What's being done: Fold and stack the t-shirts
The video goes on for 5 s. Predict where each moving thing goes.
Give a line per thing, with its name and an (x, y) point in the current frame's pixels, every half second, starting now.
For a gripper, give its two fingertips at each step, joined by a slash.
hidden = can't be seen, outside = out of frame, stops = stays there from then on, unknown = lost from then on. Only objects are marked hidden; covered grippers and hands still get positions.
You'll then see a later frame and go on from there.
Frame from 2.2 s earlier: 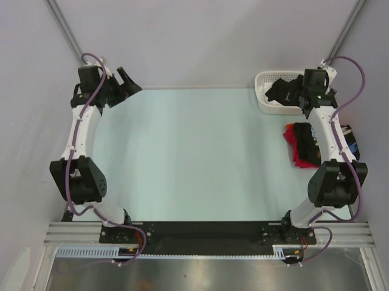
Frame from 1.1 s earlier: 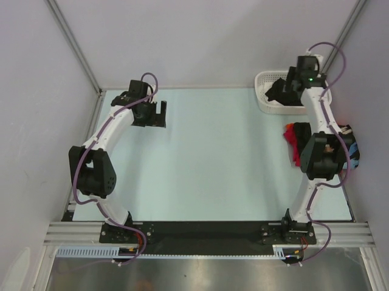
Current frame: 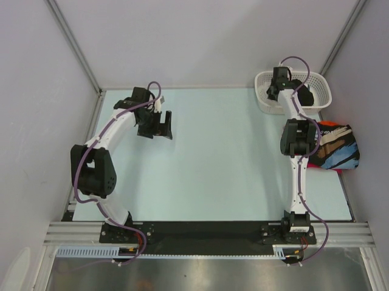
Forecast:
black t-shirt with brushstroke print: (292, 93) (293, 91) (280, 87) (238, 80) (200, 93) (200, 138) (202, 136) (202, 136) (202, 136) (181, 121) (158, 113)
robot's left gripper: (154, 137)/(172, 138) (159, 140)/(176, 140) (162, 137)/(179, 137) (159, 133)/(176, 134) (104, 114)/(126, 108) (112, 117)/(133, 111) (175, 130)/(191, 129) (195, 117)/(209, 119) (206, 130)/(206, 130) (190, 91)/(190, 91) (99, 82)/(99, 82)
robot's right gripper: (274, 98)/(280, 99) (281, 88)/(281, 88) (283, 73)/(283, 73) (268, 59)/(268, 59) (197, 76)/(197, 76) (234, 127)/(248, 126) (232, 121)/(246, 121) (230, 129)/(244, 128) (233, 131)/(247, 129) (233, 135)/(246, 133) (229, 138)/(242, 135)

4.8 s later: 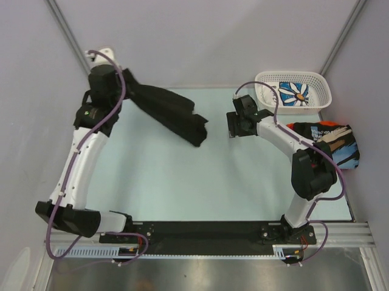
black t-shirt with brushstroke print: (167, 110) (145, 117) (149, 117) (153, 123) (142, 137) (167, 150) (171, 151) stops
robot's left gripper: (123, 83)/(123, 83) (134, 51)/(134, 51) (134, 34)/(134, 34) (58, 68)/(58, 68) (121, 31)/(121, 31) (244, 134)/(246, 135) (180, 99)/(201, 101) (137, 155)/(158, 151) (129, 181)/(150, 174) (121, 182)/(141, 173) (111, 177)/(130, 165)
robot's right gripper: (232, 135)/(246, 133) (227, 139)/(241, 136) (237, 135)/(250, 133) (250, 135)/(264, 135) (253, 139)/(268, 138) (262, 137)/(277, 137) (250, 141)/(265, 141) (227, 159)/(239, 156) (203, 189)/(212, 179) (177, 192)/(184, 179) (177, 197)/(183, 185)

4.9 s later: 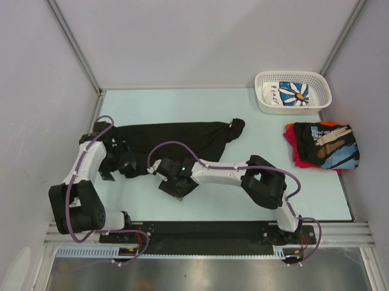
black t-shirt with brushstroke print: (171, 151) (171, 150) (170, 145) (170, 144) (173, 141) (178, 138) (181, 136) (181, 136) (181, 136) (178, 127) (193, 119)
robot's left gripper: (114, 179)/(133, 168) (113, 178)/(131, 167) (115, 170)/(132, 159) (117, 160)/(133, 149) (99, 138)/(117, 127) (110, 129)/(127, 119) (127, 140)/(144, 132) (120, 143)/(136, 137) (131, 144)/(132, 144) (124, 114)/(124, 114) (99, 77)/(99, 77)
robot's right gripper: (178, 196)/(185, 184) (179, 188)/(179, 188) (203, 146)/(203, 146) (206, 120)/(206, 120) (215, 100)/(215, 100) (232, 85)/(232, 85) (233, 77)/(233, 77) (232, 81)/(232, 81) (235, 81)/(235, 81) (234, 78)/(234, 78) (279, 51)/(279, 51)

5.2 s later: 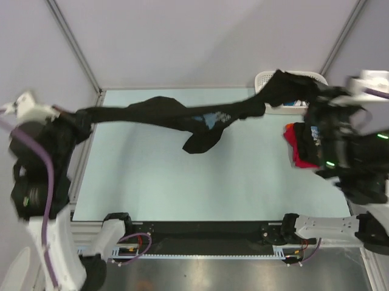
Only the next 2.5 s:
black t-shirt with brushstroke print: (201, 116) (212, 118) (223, 120) (223, 118) (215, 113) (208, 109)
robot's left gripper: (88, 110)/(88, 110) (68, 123)/(68, 123) (112, 79)/(112, 79) (141, 78)/(141, 78) (118, 50)/(118, 50) (116, 55)/(116, 55)
robot's right gripper: (311, 79)/(311, 79) (268, 109)/(268, 109) (360, 52)/(360, 52) (303, 82)/(303, 82) (316, 47)/(316, 47) (321, 58)/(321, 58)

